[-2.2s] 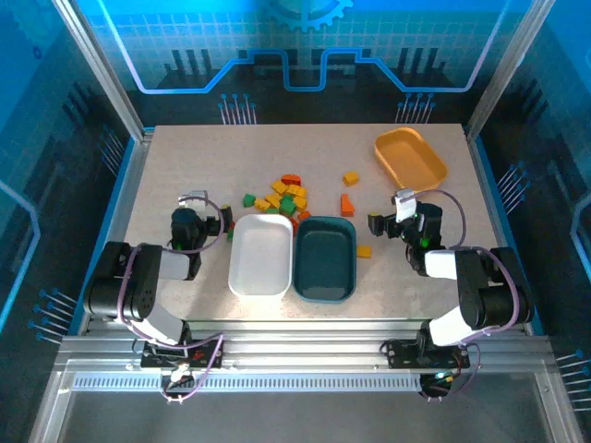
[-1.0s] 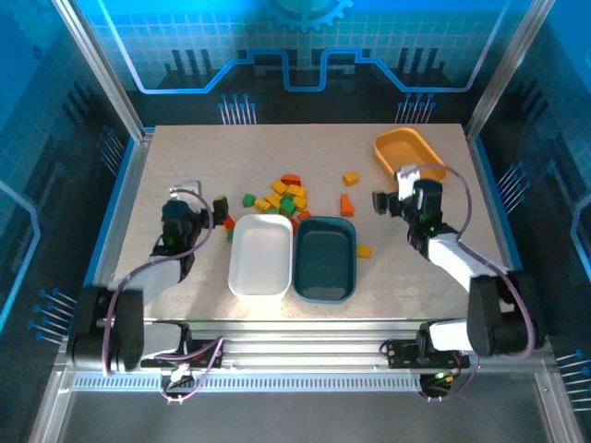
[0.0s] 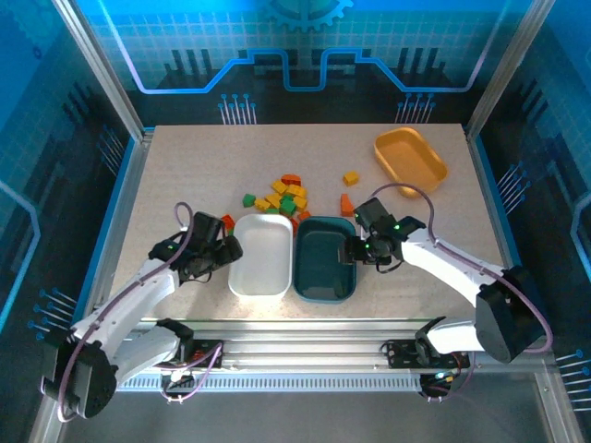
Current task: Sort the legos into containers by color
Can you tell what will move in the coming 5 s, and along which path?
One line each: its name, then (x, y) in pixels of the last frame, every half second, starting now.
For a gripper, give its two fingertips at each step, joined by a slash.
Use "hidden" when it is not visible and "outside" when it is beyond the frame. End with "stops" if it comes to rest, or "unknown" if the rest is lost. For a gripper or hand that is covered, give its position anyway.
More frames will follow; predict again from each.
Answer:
white container: (261, 256) (259, 256) (257, 250) (257, 221) (258, 187) (258, 152) (257, 149) (256, 153) stops
dark teal container: (325, 258) (325, 258) (327, 257) (324, 226) (318, 187) (313, 149) (311, 147) (310, 154) (313, 156) stops
long orange lego brick: (346, 206) (346, 206) (346, 206) (346, 206) (346, 206) (346, 206) (346, 206) (346, 206) (346, 206) (346, 206) (347, 219)
yellow lego brick: (351, 178) (351, 178) (351, 178) (351, 178) (351, 178) (351, 178) (351, 178) (351, 178) (351, 178) (350, 180) (346, 199)
green lego brick: (233, 235) hidden hidden hidden hidden (213, 238) stops
red-orange lego brick: (293, 226) (293, 226) (293, 226) (293, 226) (293, 226) (293, 226) (293, 232) (293, 238) stops
rounded orange lego brick: (291, 180) (291, 180) (291, 180) (291, 180) (291, 180) (291, 180) (286, 191) (282, 201) stops
large green lego brick: (287, 206) (287, 206) (287, 206) (287, 206) (287, 206) (287, 206) (282, 215) (277, 225) stops
yellow lego brick: (274, 199) (274, 199) (274, 198) (274, 197) (274, 197) (274, 197) (269, 207) (264, 216) stops
yellow lego brick: (279, 186) (279, 186) (279, 186) (279, 186) (279, 186) (279, 186) (276, 197) (273, 207) stops
yellow lego brick: (296, 191) (296, 191) (296, 191) (296, 191) (296, 191) (296, 191) (294, 202) (291, 212) stops
yellow lego brick: (299, 203) (299, 203) (299, 203) (299, 203) (299, 203) (299, 203) (295, 213) (290, 223) stops
yellow lego brick: hidden hidden hidden hidden hidden (269, 214) (263, 222) (258, 231) stops
robot's left gripper: (208, 262)/(234, 250) (224, 270)/(236, 265) (230, 268)/(232, 267) (235, 226)/(238, 225) (233, 151)/(235, 150) (236, 155)/(238, 154) (234, 169)/(235, 169) (235, 159)/(237, 159) (231, 165)/(245, 164) (228, 153)/(247, 148) (231, 178)/(247, 170)
robot's right gripper: (346, 256)/(368, 257) (347, 264)/(356, 264) (353, 260)/(356, 260) (356, 224)/(358, 224) (344, 154)/(345, 155) (336, 146)/(338, 146) (331, 166)/(333, 166) (332, 157)/(333, 157) (328, 160)/(344, 162) (357, 161)/(363, 162) (349, 188)/(356, 189)

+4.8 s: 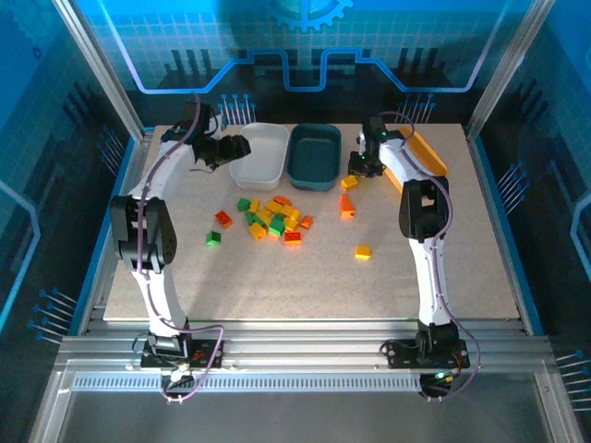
orange container: (410, 162) (410, 162) (410, 162) (407, 162) (399, 163) (391, 162) (383, 161) (365, 160) stops
long orange lego brick: (346, 206) (348, 239) stops
yellow lego brick: (349, 183) (341, 223) stops
robot's left gripper: (229, 159)/(247, 152) (233, 181)/(250, 172) (238, 163)/(255, 155) (240, 173)/(257, 165) (240, 178)/(256, 170) (240, 179)/(256, 170) (239, 181)/(255, 172) (238, 181)/(254, 172) (237, 182)/(253, 173) (228, 190)/(249, 175) (245, 223)/(263, 206)
robot's right gripper: (351, 174)/(358, 175) (351, 200)/(361, 201) (415, 166)/(436, 172) (424, 162)/(446, 168) (417, 184)/(429, 188) (396, 177)/(411, 184) (395, 180)/(403, 182) (383, 176)/(389, 177) (380, 172)/(396, 174) (379, 188)/(403, 194) (345, 231)/(369, 228)

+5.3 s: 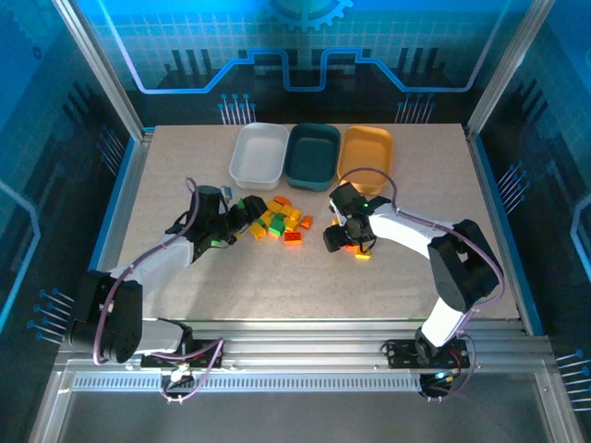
long orange lego brick: (348, 239) (348, 239) (349, 240) hidden hidden hidden (365, 170) (365, 170) hidden hidden hidden
robot's left gripper: (247, 226)/(266, 208) (251, 221)/(269, 203) (252, 220)/(271, 202) (255, 214)/(273, 197) (259, 216)/(278, 199) (268, 221)/(287, 205) (279, 219)/(303, 208) (263, 218)/(287, 206) (262, 220)/(286, 207) (244, 212)/(266, 196) (245, 217)/(267, 200)
robot's right gripper: (333, 244)/(356, 236) (342, 243)/(360, 235) (345, 241)/(355, 237) (345, 232)/(354, 228) (352, 208)/(362, 206) (364, 164)/(374, 163) (360, 163)/(378, 162) (328, 217)/(358, 213) (336, 225)/(347, 224) (319, 176)/(330, 174) (312, 170)/(327, 166)

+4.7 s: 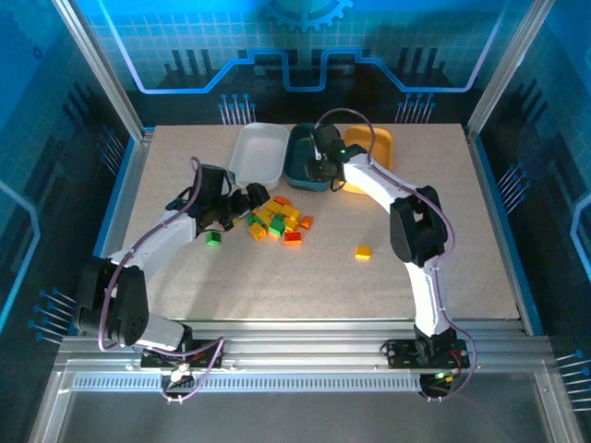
green lego brick: (213, 238) (213, 238) (213, 238) (213, 238) (213, 239) (213, 238) (215, 234) hidden hidden (260, 163) (261, 173)
robot's left gripper: (244, 215)/(266, 198) (245, 217)/(267, 200) (229, 228)/(251, 215) (204, 240)/(227, 226) (204, 243)/(220, 233) (206, 242)/(217, 235) (211, 235)/(223, 229) (227, 214)/(239, 208) (247, 165)/(258, 160) (253, 168)/(267, 162) (254, 159)/(276, 147)
robot's right gripper: (314, 170)/(325, 168) (311, 170)/(330, 165) (334, 209)/(354, 207) (341, 226)/(360, 223) (342, 225)/(362, 223) (342, 224)/(362, 222) (343, 222)/(363, 220) (350, 217)/(370, 216) (374, 215)/(395, 219) (396, 212)/(418, 220) (375, 211)/(398, 216)

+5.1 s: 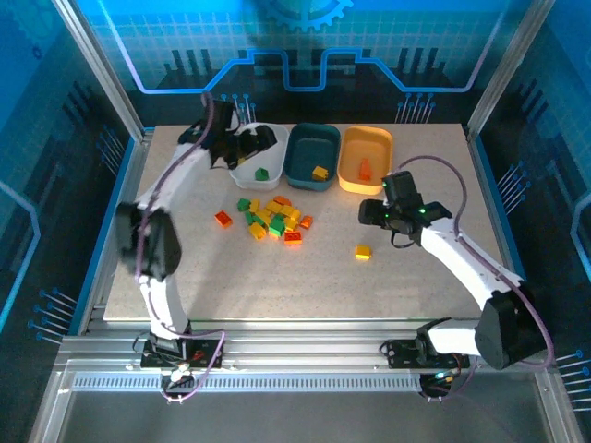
yellow lego brick: (363, 252) (363, 252) (363, 252) hidden hidden (306, 168) stops
robot's left gripper: (247, 157)/(272, 143) (226, 243)/(247, 224) (223, 228)/(243, 209) (231, 228)/(252, 209) (234, 235)/(255, 216) (232, 236)/(254, 217) (220, 227)/(240, 206) (223, 234)/(241, 212) (223, 233)/(241, 212) (229, 236)/(249, 215) (230, 234)/(249, 214)
robot's right gripper: (367, 212)/(391, 216) (351, 245)/(377, 247) (360, 253)/(372, 255) (343, 187)/(354, 188) (318, 165)/(329, 165) (310, 164)/(327, 163) (301, 189)/(319, 187) (302, 216)/(318, 215) (320, 219)/(334, 218) (323, 219)/(343, 218) (324, 221)/(338, 222)

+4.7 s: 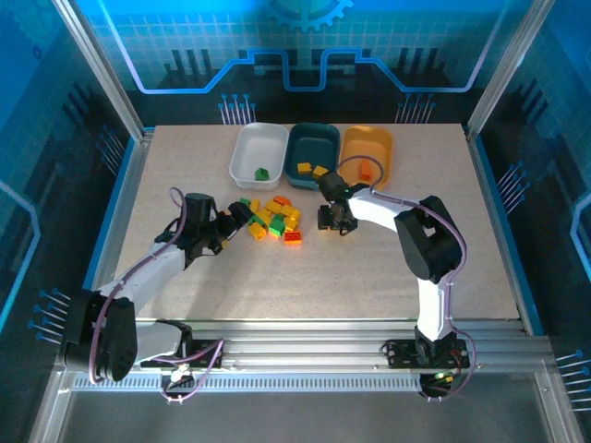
red-orange lego brick: (223, 219) hidden hidden hidden hidden hidden hidden (222, 221) (257, 198) (312, 170) (356, 168)
robot's left gripper: (230, 235)/(249, 215) (231, 232)/(250, 212) (233, 231)/(252, 210) (235, 226)/(255, 206) (239, 218)/(261, 200) (234, 214)/(257, 196) (215, 223)/(238, 206) (213, 223)/(228, 214) (217, 216)/(225, 211) (311, 162)/(320, 160) (355, 160)/(363, 159)
robot's right gripper: (325, 224)/(341, 224) (323, 219)/(338, 219) (327, 214)/(336, 214) (340, 187)/(349, 187) (363, 166)/(374, 167) (368, 170)/(386, 172) (363, 217)/(383, 219) (364, 218)/(384, 220) (374, 214)/(394, 217) (400, 211)/(417, 221) (403, 213)/(418, 224)

